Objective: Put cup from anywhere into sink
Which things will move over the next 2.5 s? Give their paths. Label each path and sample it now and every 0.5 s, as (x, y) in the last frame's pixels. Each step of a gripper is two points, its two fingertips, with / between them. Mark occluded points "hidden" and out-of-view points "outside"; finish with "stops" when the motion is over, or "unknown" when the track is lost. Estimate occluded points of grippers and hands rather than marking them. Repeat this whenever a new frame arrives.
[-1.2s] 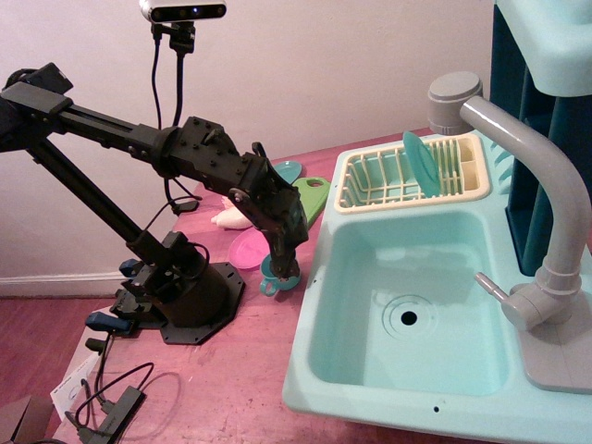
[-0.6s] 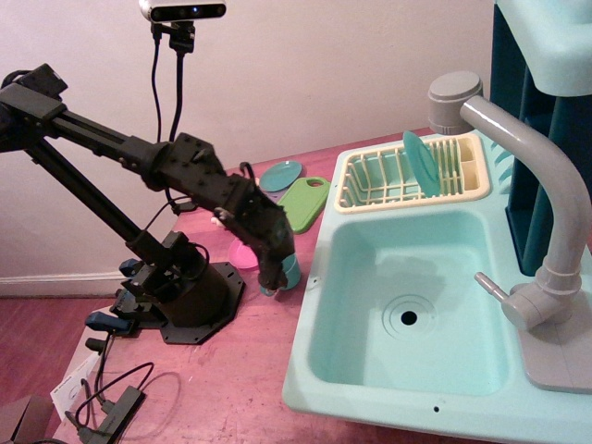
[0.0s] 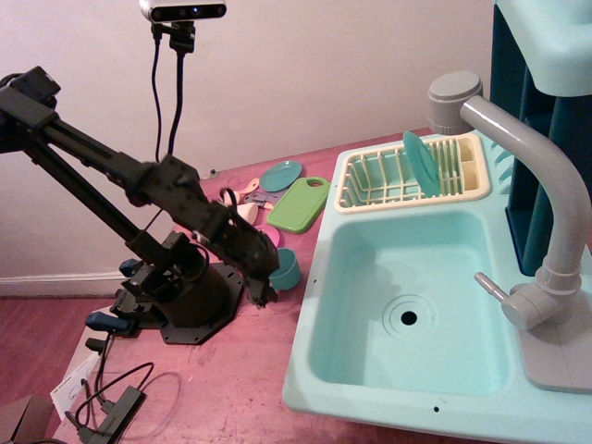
teal cup: (280, 273) (280, 273) (279, 272) (287, 266) (289, 216) (317, 177)
black robot gripper: (258, 307)/(275, 300) (270, 308)/(284, 300) (273, 303)/(284, 293) (284, 298)/(294, 282) (277, 253)/(292, 235) (293, 217)/(313, 198)

